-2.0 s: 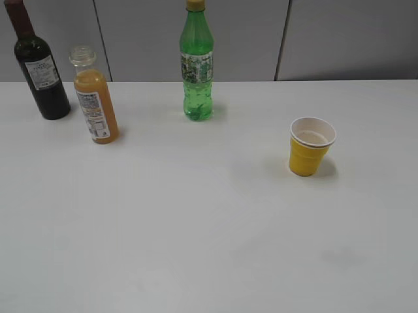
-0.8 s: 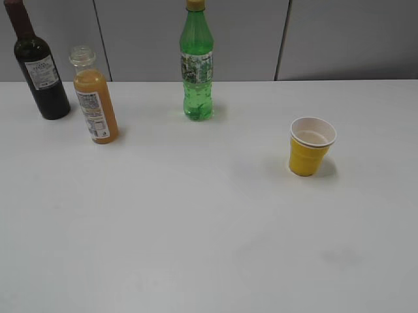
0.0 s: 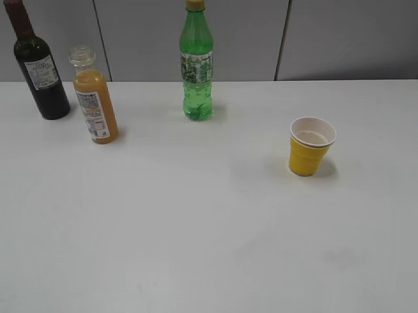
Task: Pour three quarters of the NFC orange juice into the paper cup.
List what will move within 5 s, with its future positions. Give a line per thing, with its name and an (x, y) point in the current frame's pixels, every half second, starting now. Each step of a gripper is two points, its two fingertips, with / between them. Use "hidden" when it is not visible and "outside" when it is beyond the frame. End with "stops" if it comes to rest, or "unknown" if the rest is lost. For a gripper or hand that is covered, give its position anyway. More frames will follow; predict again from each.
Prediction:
robot's right gripper: outside outside (409, 78)/outside (362, 98)/(408, 93) (356, 126)/(399, 122) (333, 140)/(373, 134) (324, 205)/(361, 197) (310, 189)/(345, 182) (296, 176)/(329, 171) (292, 158)/(329, 155) (285, 161)/(320, 159)

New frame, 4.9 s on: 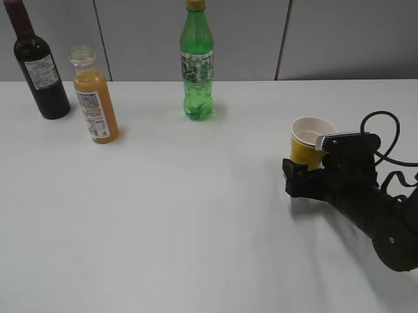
yellow paper cup: (311, 146) (311, 146) (311, 146) (311, 147) (310, 149) (269, 160) (229, 163) (196, 158) (181, 161) (179, 179) (179, 188)
robot's right gripper: (286, 162)/(322, 159) (283, 157)/(317, 157) (284, 156)/(315, 155) (288, 156)/(312, 155) (288, 159)/(311, 157) (247, 173)/(266, 161) (205, 181)/(216, 161) (169, 188)/(177, 166) (158, 188)/(165, 168) (162, 207)/(168, 186) (167, 217)/(171, 194)

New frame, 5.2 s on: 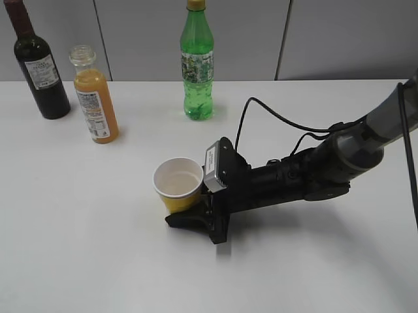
robot's right gripper: (167, 218)/(172, 194) (169, 225)/(174, 194) (203, 224)/(208, 195) (237, 197)/(244, 167) (296, 105)/(325, 87) (356, 102)/(395, 93) (393, 112)/outside outside outside outside outside

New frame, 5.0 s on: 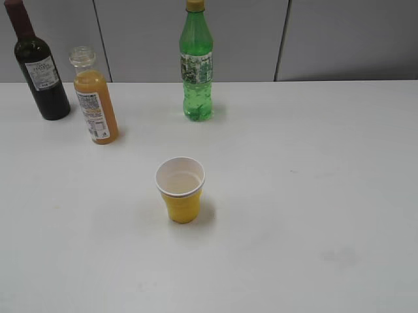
robot's left gripper: outside outside outside outside outside outside outside outside outside/(19, 94) (8, 91)/(49, 93) (42, 98)/(78, 100)

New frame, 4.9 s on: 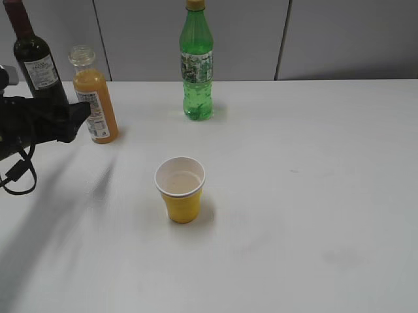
orange juice bottle: (94, 97) (95, 97) (95, 96) (94, 95) (92, 94) (79, 102) (84, 115) (89, 134) (93, 143) (93, 156) (96, 154)
robot's left gripper: (37, 98)/(73, 101) (67, 99)/(100, 101) (76, 97)/(107, 98) (78, 94)/(109, 93) (84, 95)/(106, 94) (72, 102)/(95, 102) (69, 114)/(97, 114) (73, 134)/(103, 134) (72, 148)/(104, 152) (67, 150)/(99, 159) (69, 140)/(98, 156)

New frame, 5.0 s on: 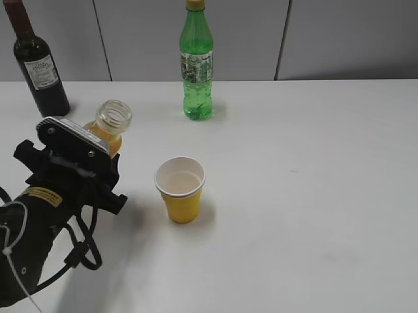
orange juice bottle: (95, 155) (102, 147) (104, 145) (103, 143) (106, 140) (104, 139) (102, 138) (99, 138) (98, 137) (99, 134) (101, 130)
robot's left gripper: (68, 143)/(97, 158) (75, 130)/(100, 151) (76, 129)/(97, 152) (79, 123)/(97, 148) (83, 120)/(95, 147) (82, 118)/(93, 145) (79, 115)/(88, 143) (76, 117)/(84, 144) (76, 116)/(83, 143) (76, 115)/(82, 143) (68, 120)/(96, 138)

